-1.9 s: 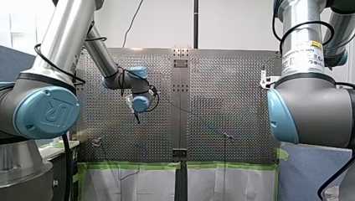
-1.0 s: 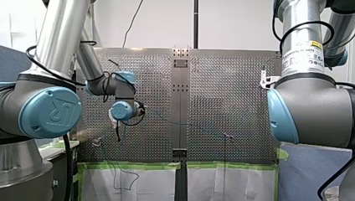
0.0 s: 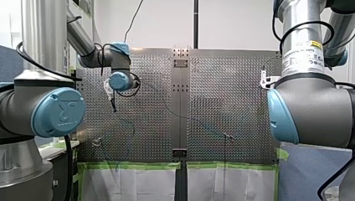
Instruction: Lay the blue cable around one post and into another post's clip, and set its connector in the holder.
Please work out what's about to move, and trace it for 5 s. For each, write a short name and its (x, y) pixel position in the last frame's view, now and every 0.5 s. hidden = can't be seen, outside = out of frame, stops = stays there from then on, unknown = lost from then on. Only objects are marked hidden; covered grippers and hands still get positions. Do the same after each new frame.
blue cable: (148, 108) (148, 102) (147, 97) (146, 94) (145, 91) (143, 88) (141, 87) (141, 88) stops
robot's left gripper: (136, 82) (137, 73) (136, 61) (128, 52) (122, 51) (112, 46) (108, 46) (105, 49) (103, 53) (98, 57) (98, 65)

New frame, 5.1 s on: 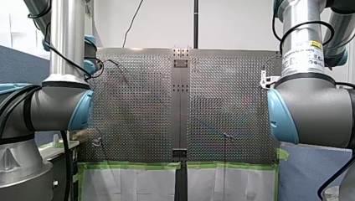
robot's left gripper: (98, 64) (102, 73) (103, 73) (102, 75) (104, 75) (100, 73) (101, 68) (103, 69) (104, 71) (103, 72) (102, 67)

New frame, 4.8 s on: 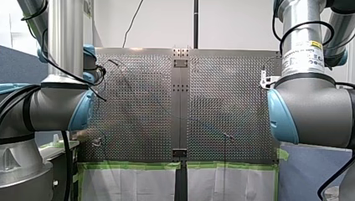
robot's left gripper: (102, 70) (102, 61) (98, 65) (102, 81) (109, 101) (106, 109) (106, 116) (103, 117) (98, 116) (97, 106) (100, 102)

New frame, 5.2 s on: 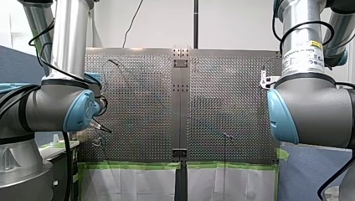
robot's left gripper: (103, 102) (100, 97) (108, 101) (117, 104) (119, 102) (122, 107) (130, 114) (135, 120) (139, 126) (146, 122) (155, 117)

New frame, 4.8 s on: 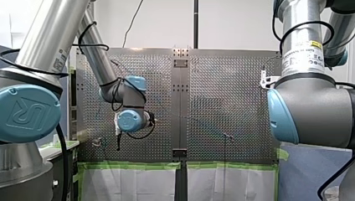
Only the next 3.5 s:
robot's left gripper: (151, 119) (161, 115) (167, 115) stops

